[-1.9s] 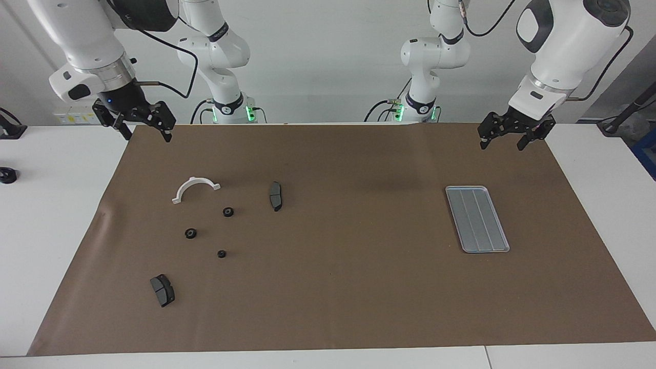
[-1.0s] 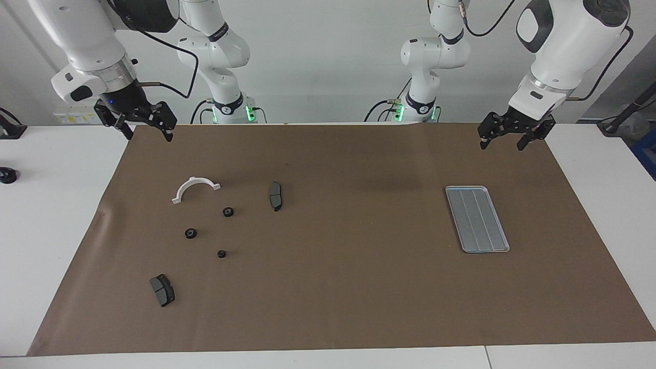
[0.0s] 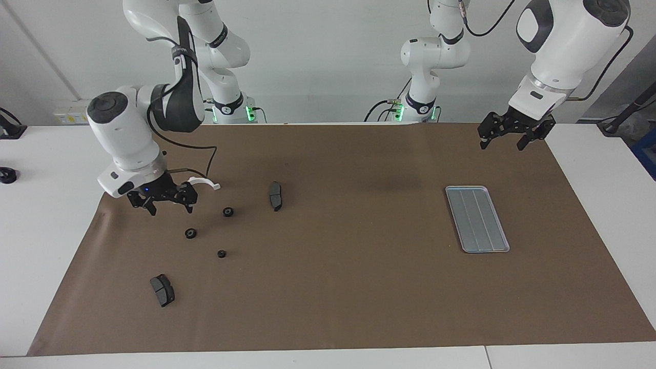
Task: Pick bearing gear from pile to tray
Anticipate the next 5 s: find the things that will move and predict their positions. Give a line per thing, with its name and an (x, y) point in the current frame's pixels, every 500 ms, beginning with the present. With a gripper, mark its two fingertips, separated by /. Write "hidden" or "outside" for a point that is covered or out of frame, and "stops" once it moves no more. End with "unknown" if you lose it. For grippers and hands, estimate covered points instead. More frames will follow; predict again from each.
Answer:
black bearing gear: (191, 234) (191, 234) (191, 234) (191, 234) (191, 234) (224, 228) (268, 222) (306, 223) (332, 229) (346, 233) (346, 235)
robot's left gripper: (485, 146)/(520, 147) (485, 146)/(520, 147) (485, 146)/(520, 147) (485, 146)/(520, 147) (485, 146)/(520, 147) (485, 146)/(520, 147) (485, 146)/(520, 147) (485, 146)/(520, 147) (487, 151)/(522, 151) (469, 169)/(505, 171) (422, 197)/(457, 201)
robot's right gripper: (156, 214)/(190, 212) (168, 232)/(199, 228) (176, 235)/(200, 232) (180, 236)/(200, 234) (185, 237)/(195, 236) (195, 235)/(206, 235) (266, 224)/(277, 225) (328, 232)/(339, 233) (341, 236)/(352, 237) (337, 234)/(357, 235) (284, 223)/(316, 226)

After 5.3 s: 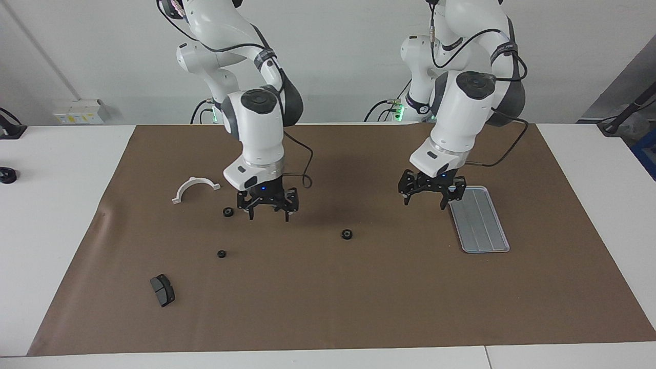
black bearing gear: (346, 235) (346, 235) (346, 235) (346, 235) (348, 234) (379, 221) (417, 210) (449, 206) (473, 203) stops
robot's left gripper: (400, 205)/(433, 209) (358, 228)/(387, 229) (337, 236)/(359, 237) (337, 236)/(358, 236) (343, 237)/(353, 237) (371, 226)/(381, 225) (421, 213)/(431, 211) (463, 209)/(473, 207) (473, 205)/(482, 203) (469, 203)/(492, 199) (476, 200)/(504, 198)
robot's right gripper: (241, 216)/(274, 217) (207, 219)/(236, 211) (214, 216)/(241, 207) (220, 212)/(238, 206) (218, 211)/(231, 206) (219, 211)/(231, 206) (219, 212)/(232, 208) (220, 213)/(232, 209) (223, 214)/(235, 209) stops

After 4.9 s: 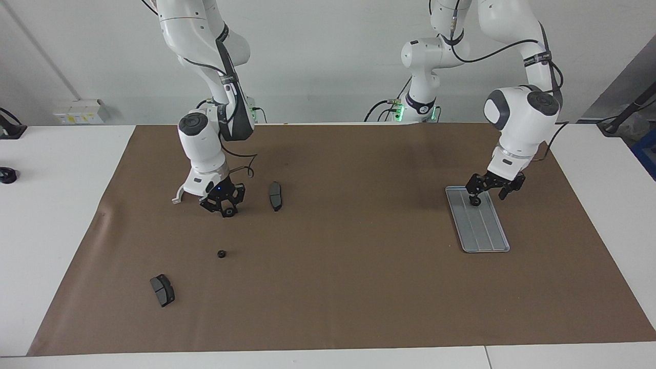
black bearing gear: (229, 212) (238, 213) (275, 211) (324, 221) (345, 231) stops
robot's left gripper: (475, 201)/(502, 199) (493, 187)/(526, 189) (506, 160)/(543, 162) (505, 155)/(542, 157) (501, 154)/(538, 157) (495, 155)/(532, 158) (468, 168)/(506, 174) (400, 207)/(434, 212) (351, 227)/(381, 229) (333, 236)/(361, 238) (329, 235)/(357, 236)
robot's right gripper: (224, 216)/(235, 212) (224, 218)/(235, 215) (265, 211)/(277, 209) (327, 226)/(338, 225) (339, 233)/(351, 232) (314, 237)/(344, 237) (231, 245)/(264, 244) (195, 252)/(227, 249) (211, 253)/(234, 250) (216, 256)/(229, 254) (219, 256)/(226, 255)

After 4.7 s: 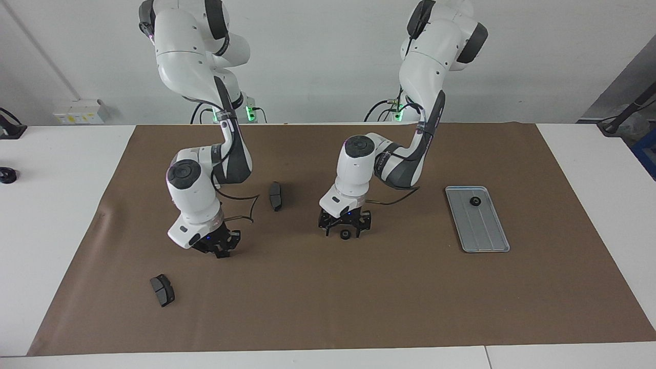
black bearing gear: (345, 235) (345, 235) (356, 235) (408, 226) (455, 224) (478, 225) (485, 229) stops
small black bearing gear: (221, 253) (222, 254) (240, 239) (285, 226) (333, 228) (346, 236) stops
robot's left gripper: (328, 236)/(356, 237) (333, 236)/(355, 236) (345, 237)/(356, 237) (404, 228)/(415, 227) (451, 226)/(462, 225) (476, 229)/(486, 228) (481, 231)/(491, 231) (485, 233)/(500, 232) (475, 226)/(504, 225) (421, 219)/(451, 223) (372, 224)/(402, 226)
robot's right gripper: (219, 256)/(226, 255) (220, 255)/(228, 254) (233, 237)/(241, 237) (277, 228)/(285, 228) (338, 228)/(345, 228) (337, 238)/(353, 238) (288, 246)/(319, 249) (209, 228)/(242, 234) (156, 203)/(190, 209) (129, 152)/(165, 157) (120, 141)/(156, 146)

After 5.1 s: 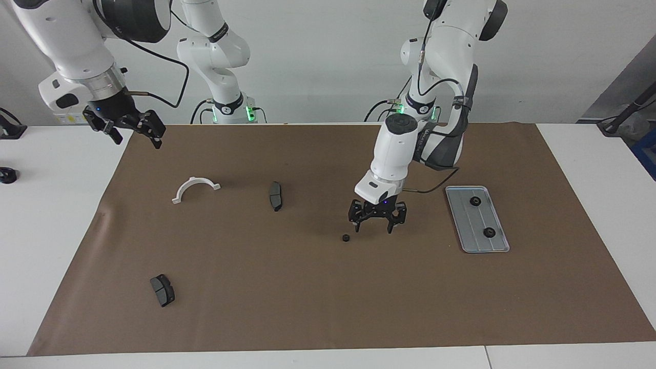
small black bearing gear: (345, 238) (345, 238) (345, 238) (345, 238) (347, 237) (367, 233) (419, 225) (456, 217) (474, 215) stops
robot's left gripper: (360, 230)/(390, 231) (336, 238)/(365, 240) (331, 237)/(358, 239) (334, 237)/(353, 238) (341, 238)/(348, 239) (374, 233)/(381, 232) (417, 225)/(424, 224) (455, 217)/(462, 217) (472, 217)/(479, 217) (469, 217)/(477, 217) (465, 210)/(492, 213)
robot's right gripper: (120, 141)/(157, 146) (131, 139)/(167, 141) (129, 138)/(165, 142) (132, 139)/(169, 141) (137, 138)/(173, 140) (139, 138)/(175, 140) (142, 137)/(178, 139) stops

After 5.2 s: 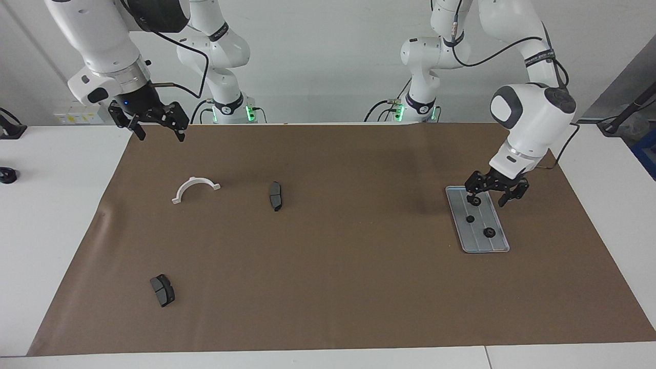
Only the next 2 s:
robot's left gripper: (471, 201)/(501, 205) (493, 171)/(530, 176) (491, 150)/(527, 156) (486, 144)/(523, 150) (486, 139)/(522, 144)

